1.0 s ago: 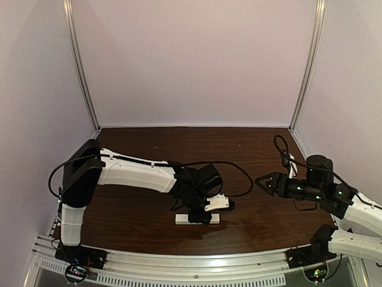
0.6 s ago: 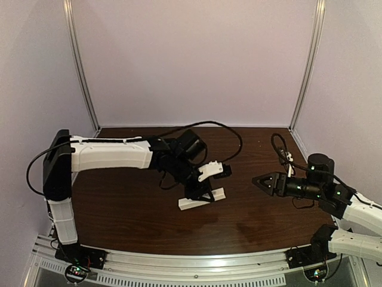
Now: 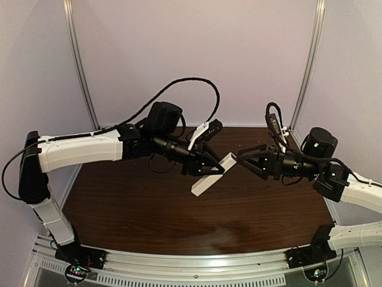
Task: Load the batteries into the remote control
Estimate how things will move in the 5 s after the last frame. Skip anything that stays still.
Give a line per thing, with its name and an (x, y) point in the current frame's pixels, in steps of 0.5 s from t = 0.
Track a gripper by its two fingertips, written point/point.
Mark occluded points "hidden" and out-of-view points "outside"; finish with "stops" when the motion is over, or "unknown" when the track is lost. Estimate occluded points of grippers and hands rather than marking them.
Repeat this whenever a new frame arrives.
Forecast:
white remote control: (214, 174) (214, 173) (216, 170) (215, 169) (214, 170) (217, 182) (223, 201) (226, 213) (227, 216) stops
left gripper: (224, 172)/(220, 162) (224, 169)/(221, 160) (224, 166)/(221, 157) (222, 165)/(221, 155) (197, 154)/(194, 140) (170, 142)/(167, 135) (157, 144)/(155, 142) (154, 148)/(153, 146) (154, 149)/(153, 146) (155, 140)/(154, 138) (158, 136)/(157, 134)
right gripper: (236, 159)/(238, 152) (233, 159)/(235, 149) (229, 158)/(235, 149) (224, 159)/(232, 151) (219, 159)/(225, 153) (215, 172)/(221, 168) (215, 193)/(222, 191) (215, 206)/(222, 203) (211, 212)/(220, 205) (211, 191)/(220, 181) (230, 155)/(231, 152)

